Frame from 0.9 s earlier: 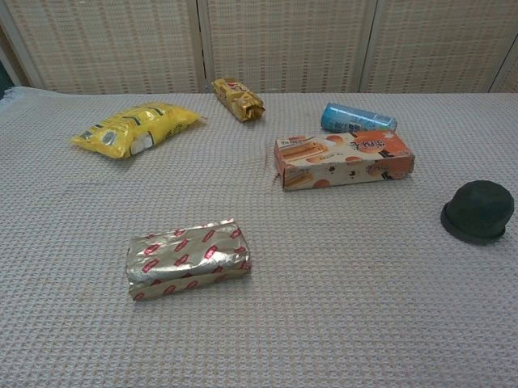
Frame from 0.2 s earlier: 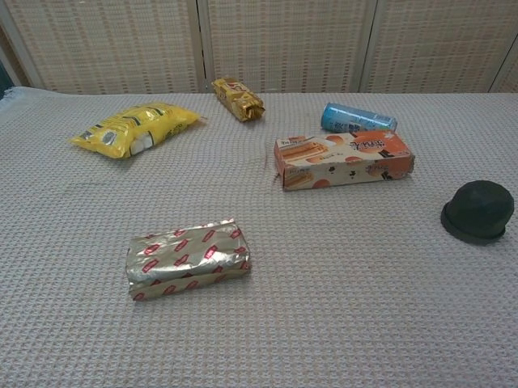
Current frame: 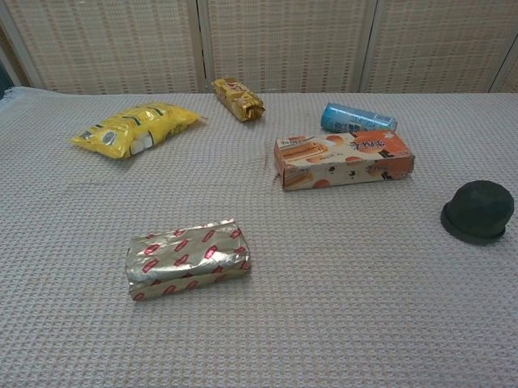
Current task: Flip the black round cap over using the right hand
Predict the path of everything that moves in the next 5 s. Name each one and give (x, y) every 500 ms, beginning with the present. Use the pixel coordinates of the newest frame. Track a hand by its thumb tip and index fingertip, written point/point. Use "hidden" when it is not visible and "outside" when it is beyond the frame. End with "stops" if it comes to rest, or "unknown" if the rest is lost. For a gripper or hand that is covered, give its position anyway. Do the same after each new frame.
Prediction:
black round cap: (479, 209) (479, 209) (479, 209) (478, 208) (483, 202) (486, 161) (495, 125) (515, 163) (507, 119) (498, 168) (492, 202)
black round dice tray: (474, 221) (474, 221) (474, 221) (472, 220) (477, 215) (475, 172) (484, 132) (513, 166) (498, 125) (490, 177) (486, 213)
right robot hand: outside (516, 206)/(506, 144) (509, 234)/(464, 168) (494, 235)/(462, 180) (495, 229)/(468, 179) (495, 191)/(471, 136) (486, 142)/(465, 82) outside (516, 135)/(495, 71) (512, 196)/(489, 141) (505, 227)/(481, 176)

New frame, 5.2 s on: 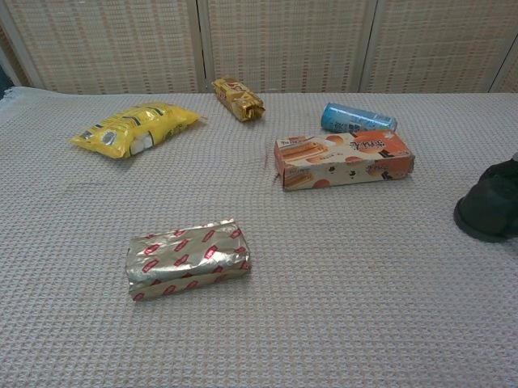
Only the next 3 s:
black round cap: (490, 208) (494, 209) (494, 209) (494, 209) (493, 201) (490, 183) hidden
right robot hand: (502, 233)/(478, 183) (512, 233)/(478, 176) (516, 229)/(477, 167) (516, 220)/(478, 172) (514, 212)/(480, 173) (511, 198)/(482, 153) outside

